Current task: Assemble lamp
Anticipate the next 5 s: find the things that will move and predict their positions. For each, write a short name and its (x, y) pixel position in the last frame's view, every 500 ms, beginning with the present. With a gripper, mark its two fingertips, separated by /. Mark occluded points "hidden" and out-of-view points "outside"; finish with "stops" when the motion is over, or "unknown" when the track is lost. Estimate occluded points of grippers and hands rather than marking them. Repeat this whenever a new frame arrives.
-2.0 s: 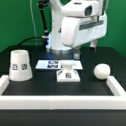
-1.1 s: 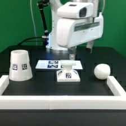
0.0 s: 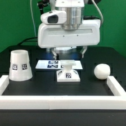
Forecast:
white lamp base: (68, 72) (68, 72) (68, 72) (68, 72) (68, 72) (69, 73) (69, 74) (78, 80) (90, 85) (97, 88) (101, 89)
gripper: (58, 59)/(78, 58) (55, 59)/(75, 58) (57, 61)/(76, 60) (58, 63)/(77, 62) (59, 66)/(77, 65) (61, 66)/(75, 65) (62, 67)/(76, 66) (69, 73)/(85, 72) (80, 79)/(97, 77) (94, 82)/(112, 81) (93, 83)/(115, 82)

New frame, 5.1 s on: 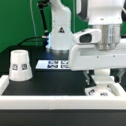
gripper: (92, 83)/(115, 82) (87, 76)/(110, 75) (86, 62)/(107, 62) (85, 62)/(106, 62) (87, 62)/(107, 64) (93, 64)/(112, 66) (90, 64)/(110, 65) (89, 63)/(109, 64) (89, 62)/(108, 64) (90, 65)/(109, 66) (94, 67)/(113, 69)

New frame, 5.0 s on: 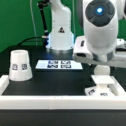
white lamp bulb: (102, 71) (102, 71) (101, 71) (100, 71) (96, 66) (91, 61) (89, 61) (85, 56) (84, 58) (88, 55) (92, 51)
gripper: (94, 67)/(113, 69) (93, 70)/(111, 72) (93, 71)/(111, 74) (94, 71)/(109, 73) (88, 68)/(104, 68) (84, 61)/(101, 60) (80, 63)/(97, 62) (75, 58)/(94, 56) (73, 58)/(92, 56) (76, 57)/(95, 55) (83, 49)/(101, 49)

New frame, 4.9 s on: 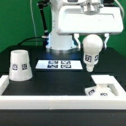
white lamp bulb: (92, 51) (95, 49) (97, 47) (99, 48) (101, 49) (102, 51) (103, 55) (104, 59) (103, 60) (102, 61) (101, 61)
gripper: (81, 50)/(100, 50) (80, 49)/(99, 50) (88, 44)/(107, 44) (89, 43)/(109, 43) (90, 45)/(110, 44) (93, 50)/(112, 50) (95, 51)/(114, 51) (95, 57)/(113, 56) (94, 59)/(113, 58) (92, 59)/(114, 58) (92, 59)/(114, 58)

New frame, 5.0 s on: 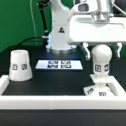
white lamp bulb: (101, 61) (101, 61) (102, 61) (102, 61) (102, 61) (102, 61) (104, 61) (105, 61) (106, 61) (103, 62) (105, 62)
gripper: (92, 59)/(114, 58) (91, 53)/(113, 52) (93, 56)/(114, 53) (92, 58)/(113, 54) (93, 59)/(111, 56) (93, 59)/(112, 56) (94, 57)/(114, 58) (97, 56)/(113, 59) (102, 56)/(112, 60) (102, 55)/(114, 60) (98, 56)/(119, 59)

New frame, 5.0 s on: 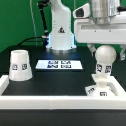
gripper: (98, 56)/(119, 59) (96, 58)/(120, 58) (94, 60)/(117, 57) (96, 61)/(113, 57) (99, 62)/(109, 56) (100, 62)/(107, 56) (100, 61)/(106, 57) (95, 61)/(112, 58) (93, 60)/(113, 59) (93, 58)/(113, 60) (99, 57)/(114, 61)

